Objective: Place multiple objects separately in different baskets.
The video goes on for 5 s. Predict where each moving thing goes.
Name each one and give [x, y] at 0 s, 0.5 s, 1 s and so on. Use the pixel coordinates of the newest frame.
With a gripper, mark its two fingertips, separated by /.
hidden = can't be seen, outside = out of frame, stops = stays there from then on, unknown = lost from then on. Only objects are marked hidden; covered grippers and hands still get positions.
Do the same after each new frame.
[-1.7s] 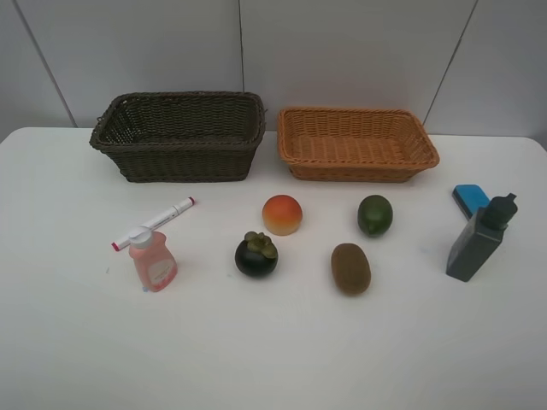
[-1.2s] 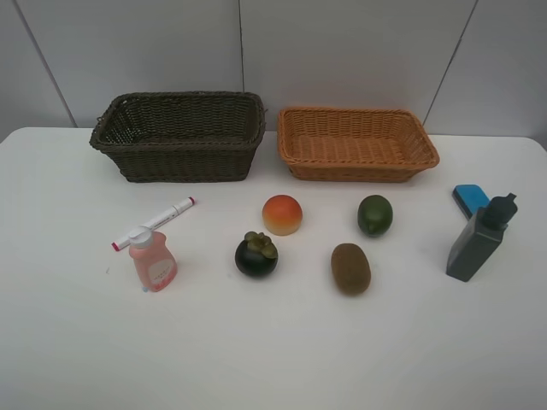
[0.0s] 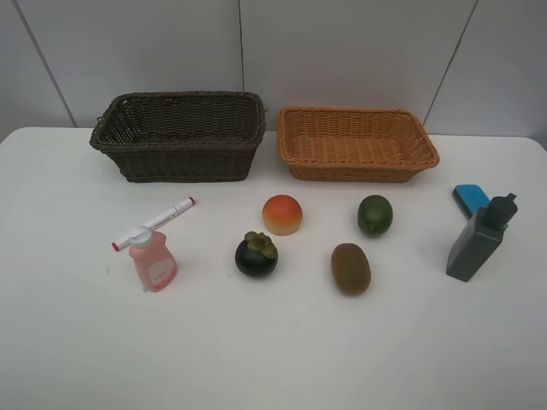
dark grey bottle: [480, 240] [480, 240] [480, 240] [480, 240] [480, 240] [480, 240] [480, 240] [480, 239] [482, 236] [494, 220] [499, 191]
right gripper: outside outside outside [511, 165]/[545, 175] [474, 186]/[542, 199] [461, 219]/[526, 232] [453, 236]/[509, 247] [458, 238]/[499, 246] [465, 237]/[492, 243] [479, 221]/[507, 228] [485, 192]/[514, 199]

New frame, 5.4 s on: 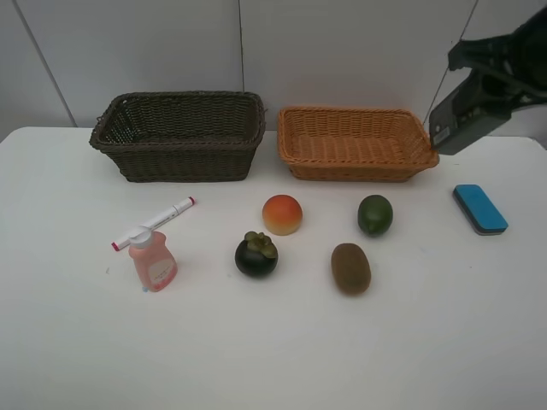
dark grey bottle: [471, 113] [353, 66] [278, 64] [236, 98] [225, 121] [223, 127] [224, 133] stops
right gripper: [456, 115]/[485, 122] [336, 68]/[357, 74] [256, 64]/[271, 74] [207, 95]/[217, 112] [189, 117]/[207, 135] [185, 115]/[204, 134] [187, 98]/[204, 116] [194, 68]/[209, 89] [249, 101]/[283, 106] [316, 150]/[371, 135] [346, 192]/[400, 187]

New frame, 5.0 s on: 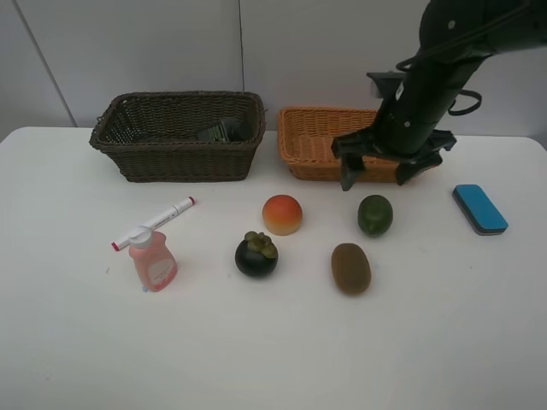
green lime: [375, 215] [373, 215] [369, 215] [371, 219] [373, 214] [398, 159] [397, 98] [393, 96] [388, 120] [381, 139] [368, 142]
right gripper: [346, 190]/[400, 185] [345, 208]/[397, 208] [344, 225]/[394, 227] [350, 228]/[389, 230] [353, 224]/[391, 225] [376, 169]/[418, 170] [377, 108]/[417, 105] [375, 104]/[413, 102] [371, 127]/[407, 127] [368, 144]/[404, 145] [366, 141]/[409, 146]

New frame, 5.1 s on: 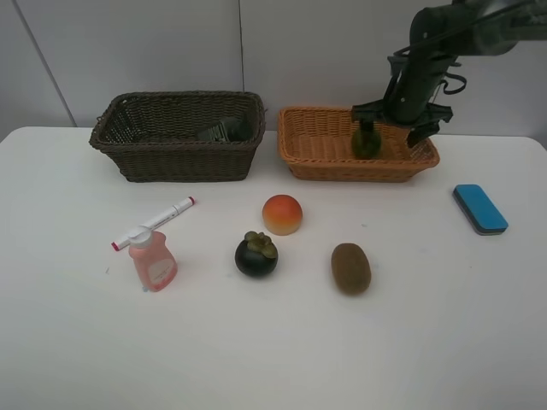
right gripper: [366, 141]/[409, 146] [373, 124]/[424, 129] [376, 111]/[435, 115] [365, 142]/[428, 144] [354, 211]/[419, 208] [340, 243]/[403, 238] [336, 251]/[398, 247] [331, 261]/[392, 257] [327, 271]/[386, 267] [323, 279]/[382, 275] [321, 284]/[379, 280]

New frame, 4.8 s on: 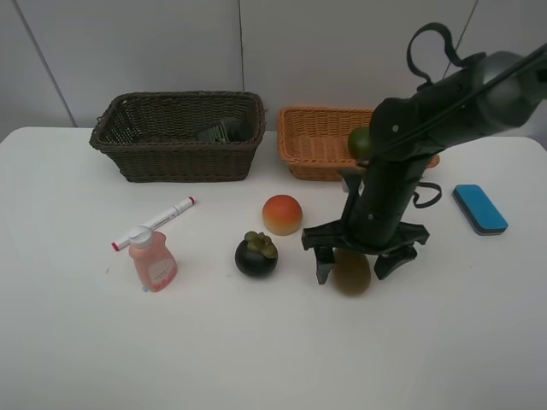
brown kiwi: [350, 269] [350, 269] [350, 271] [350, 271] [358, 219] [389, 137] [397, 121] [393, 132] [391, 146] stops
right gripper: [321, 284]/[379, 279] [321, 285]/[378, 281] [329, 284]/[369, 282] [330, 284]/[368, 282] [337, 233]/[378, 227] [369, 150]/[409, 145] [380, 126]/[416, 126] [377, 133]/[411, 136] [374, 137]/[412, 143] [379, 133]/[424, 134] [394, 133]/[447, 131]

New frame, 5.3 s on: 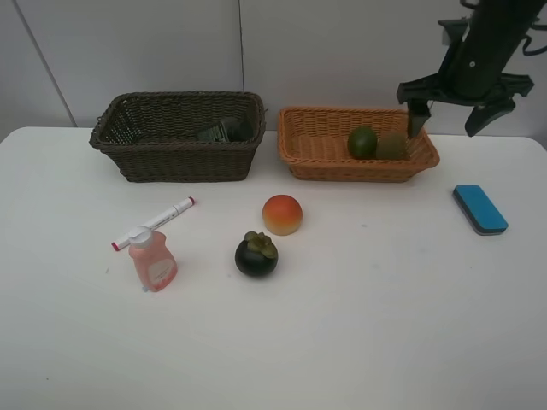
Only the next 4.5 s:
right gripper: [411, 138]/[470, 136] [450, 166]/[508, 163] [464, 191]/[518, 188] [464, 207]/[514, 205] [464, 210]/[513, 208] [460, 215]/[509, 214] [461, 219]/[505, 217] [465, 220]/[502, 218] [468, 221]/[498, 219] [473, 212]/[504, 209]

